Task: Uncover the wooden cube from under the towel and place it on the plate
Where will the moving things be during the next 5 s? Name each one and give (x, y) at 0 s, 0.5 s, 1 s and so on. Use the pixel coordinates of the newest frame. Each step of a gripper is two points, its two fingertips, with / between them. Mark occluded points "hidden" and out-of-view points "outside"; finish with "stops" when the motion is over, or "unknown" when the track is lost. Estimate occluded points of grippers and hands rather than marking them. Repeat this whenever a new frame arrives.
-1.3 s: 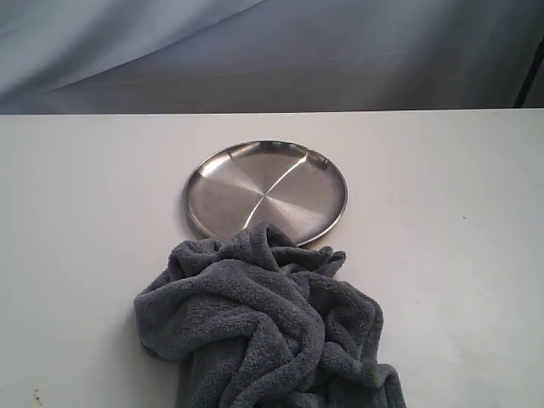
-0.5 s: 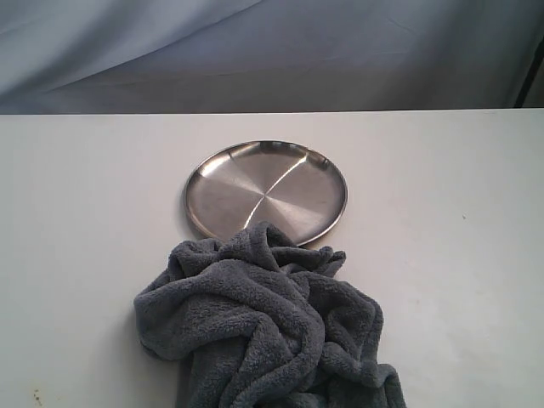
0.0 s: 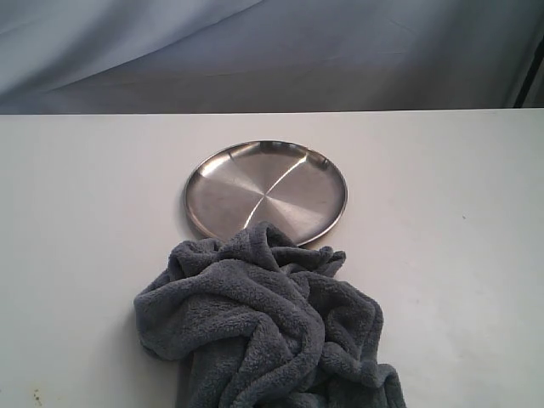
robot's left gripper: outside outside outside outside outside outside outside outside (342, 242)/(342, 243) (220, 149)/(220, 149) (164, 166)/(164, 166)

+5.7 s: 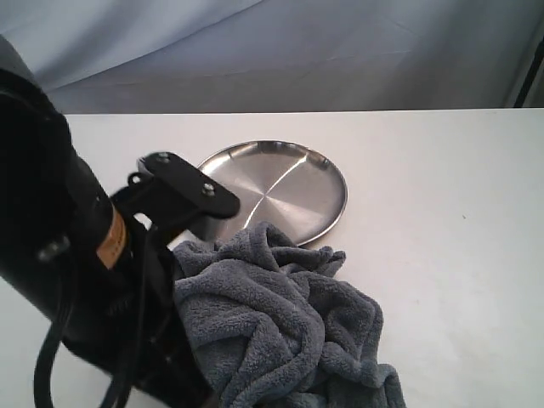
grey towel: (265, 323) (265, 323) (265, 323) (265, 323) (265, 323) (265, 323) (265, 322) (266, 311) (271, 267) (276, 221) (319, 169)
robot's left gripper: (159, 359)/(159, 360) (319, 351)/(319, 351) (269, 401)/(269, 402) outside outside outside outside (273, 377)/(285, 384) (264, 270)/(275, 277) (275, 153)/(287, 158) (369, 80)/(382, 85)

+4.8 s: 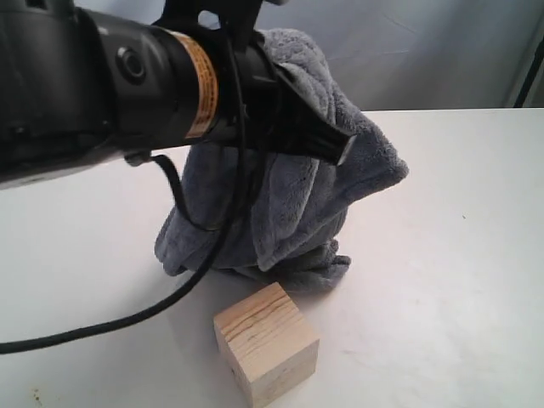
grey towel: (277, 173) (382, 161) (416, 209) (429, 239) (419, 266) (411, 278) (410, 276) (408, 274) (408, 275) (415, 279) (444, 263)
robot's left gripper: (289, 96)/(301, 102) (508, 65)/(523, 68) outside (542, 182)/outside (474, 222)/outside (424, 283)/(503, 337) (367, 274)/(449, 342) (267, 169)/(342, 196) (257, 222)/(323, 243) (272, 241)/(315, 254) (356, 215)/(368, 215)

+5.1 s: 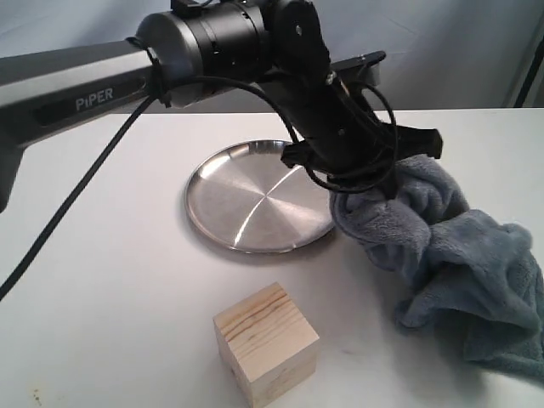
grey towel: (450, 259) (459, 269) (467, 279) (468, 282) (459, 276) (455, 274) stops
robot's left gripper: (384, 198)/(397, 197) (482, 202)/(497, 205) (435, 243)/(492, 270) (399, 277)/(462, 336) (358, 268)/(409, 334) (377, 232)/(384, 237) (346, 227)/(346, 227) (241, 292)/(253, 308) (248, 250)/(314, 329) (264, 248)/(321, 331) (254, 275)/(310, 351)

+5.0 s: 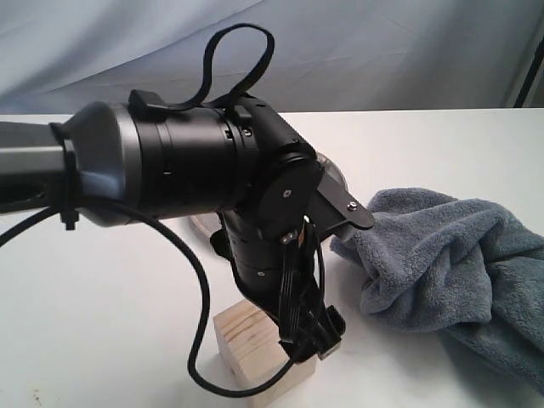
wooden cube: (267, 344) (265, 343) (266, 343) (266, 343) (266, 343) (265, 343) (270, 329) (283, 285) (280, 218) (259, 180) (254, 191)
robot's left gripper: (254, 275)/(310, 351) (244, 291)/(300, 362) (265, 290)/(318, 364) (243, 318)/(290, 396) (238, 334)/outside (241, 343)/(277, 406) (243, 334)/(278, 398) (256, 299)/(297, 360) (251, 220)/(302, 259) (241, 195)/(288, 207) (234, 204)/(280, 219)

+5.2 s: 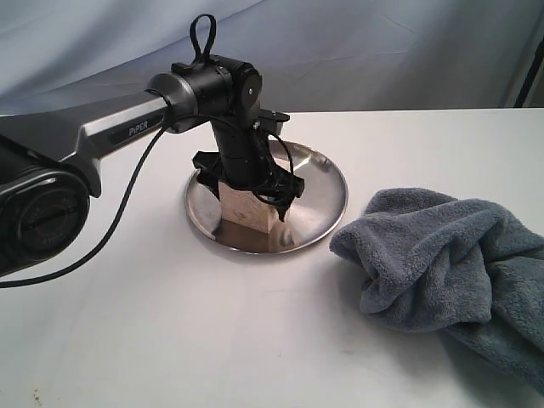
robot's left gripper: (231, 201)/(287, 218) (232, 166)/(292, 182) (258, 141)/(265, 143) (220, 133)/(220, 133) (45, 140)/(45, 140) outside outside outside stops

